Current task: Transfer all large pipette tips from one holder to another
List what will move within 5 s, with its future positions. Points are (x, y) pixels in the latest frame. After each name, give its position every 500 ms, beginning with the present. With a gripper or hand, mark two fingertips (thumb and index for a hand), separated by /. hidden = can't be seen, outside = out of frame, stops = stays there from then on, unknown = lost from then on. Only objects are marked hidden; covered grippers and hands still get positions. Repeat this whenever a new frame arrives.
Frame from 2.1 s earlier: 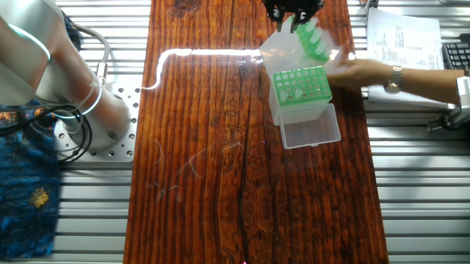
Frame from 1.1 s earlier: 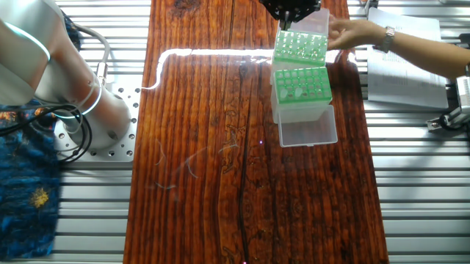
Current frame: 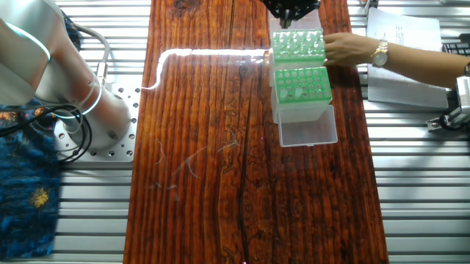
human hand: (323, 38)/(318, 43) (334, 40)/(326, 42) (383, 34)/(375, 37) outside outside outside outside outside outside outside outside
gripper: (285, 27)/(285, 27) (285, 26)/(285, 26) (284, 26)/(284, 26) (282, 23)/(288, 28) (287, 23)/(290, 26) (305, 27)/(305, 27) (311, 26)/(313, 29) (312, 24)/(316, 30) (316, 25)/(316, 25) (319, 24)/(322, 30) (320, 26)/(323, 32)

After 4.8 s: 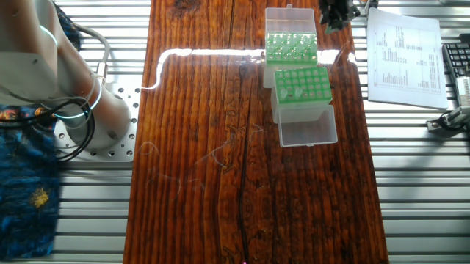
gripper: (323, 26)/(327, 32) (316, 27)/(319, 33) (317, 31)/(320, 37) (317, 30)/(320, 36) (315, 33)/(319, 39) (313, 35)/(316, 40) (313, 35)/(316, 40) (313, 36)/(315, 39) (314, 34)/(315, 36) stops

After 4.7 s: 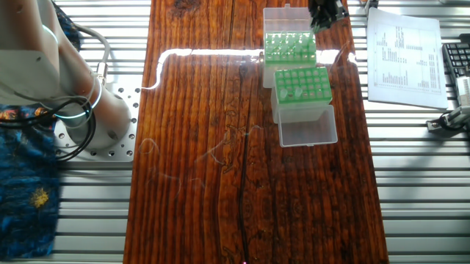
large translucent pipette tip: (308, 45) (308, 45) (311, 41) (312, 39) (312, 37) (314, 33) (317, 28) (320, 22) (325, 18) (330, 15) (335, 19)
gripper: (313, 29)/(315, 32) (315, 30)/(317, 33) (317, 28)/(319, 30) (317, 25)/(319, 28) (317, 22)/(319, 25) (320, 17)/(322, 20) (324, 12)/(327, 15) (327, 4)/(329, 7) (331, 0)/(334, 3) outside outside/(347, 2)

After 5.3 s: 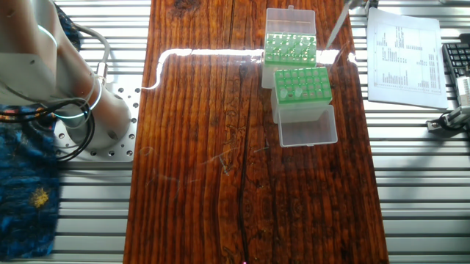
large translucent pipette tip: (339, 25) (345, 34) (343, 41) (341, 49) (339, 56) (330, 63) (327, 66) (324, 68) (322, 69) (321, 71) (320, 73)
gripper: (347, 7)/(350, 9) (348, 20)/(352, 23) (345, 27)/(349, 29) (340, 36)/(344, 39) (340, 45)/(344, 47) (333, 49)/(337, 52) (330, 51)/(333, 54) (326, 53)/(330, 56) (324, 55)/(327, 57) stops

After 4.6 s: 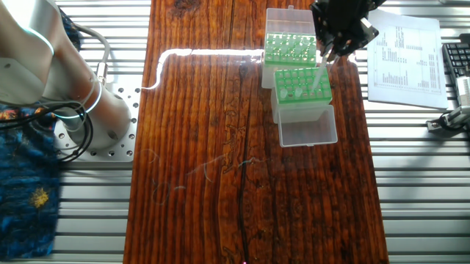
large translucent pipette tip: (321, 71) (320, 73) (315, 85) (308, 101) stops
gripper: (324, 55)/(328, 58) (323, 57)/(326, 60) (322, 58)/(326, 61) (322, 58)/(326, 61) (322, 58)/(326, 61) (322, 58)/(326, 61) (322, 58)/(326, 61) (323, 40)/(330, 46) (331, 22)/(333, 24) (321, 32)/(321, 32) (321, 35)/(321, 35)

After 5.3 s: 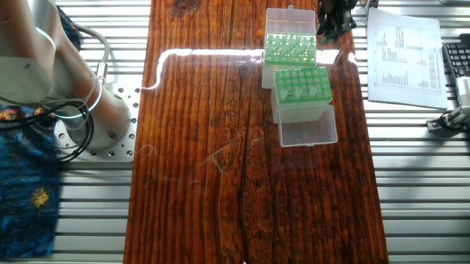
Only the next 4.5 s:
gripper: (320, 37)/(322, 43) (320, 44)/(321, 50) (315, 46)/(317, 53) (315, 46)/(317, 52) (313, 47)/(315, 53) stops

